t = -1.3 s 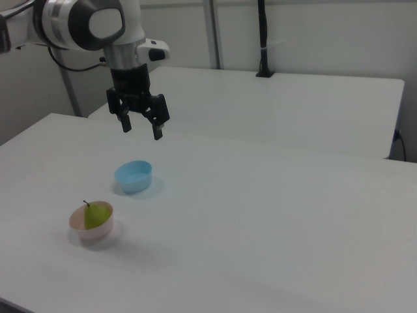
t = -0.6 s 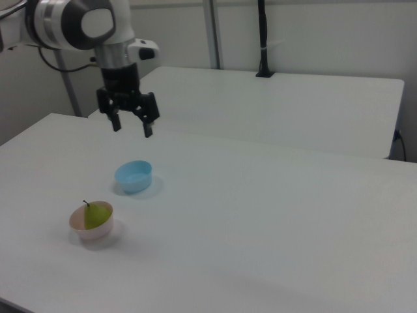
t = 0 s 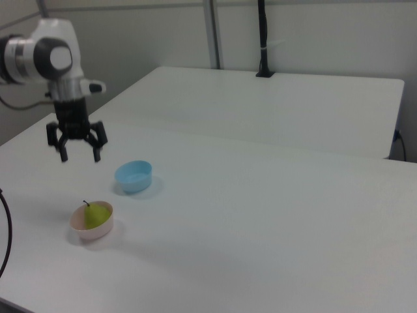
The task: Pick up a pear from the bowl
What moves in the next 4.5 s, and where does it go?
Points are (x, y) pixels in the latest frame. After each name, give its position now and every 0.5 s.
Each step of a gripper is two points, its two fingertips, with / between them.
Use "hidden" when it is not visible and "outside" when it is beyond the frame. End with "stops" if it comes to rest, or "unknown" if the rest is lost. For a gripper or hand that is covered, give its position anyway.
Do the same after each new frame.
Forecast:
green pear: (96, 217) (96, 217) (96, 216) (96, 214) (95, 213) (118, 212) (147, 212) (170, 212) stops
gripper: (98, 161)/(68, 162) (105, 197)/(76, 200) (107, 207)/(80, 210) (107, 213)/(83, 217) (106, 211)/(86, 214) (105, 185)/(85, 187) (155, 188)/(135, 187) (182, 210)/(163, 210) (189, 199)/(161, 199) (171, 152)/(141, 152)

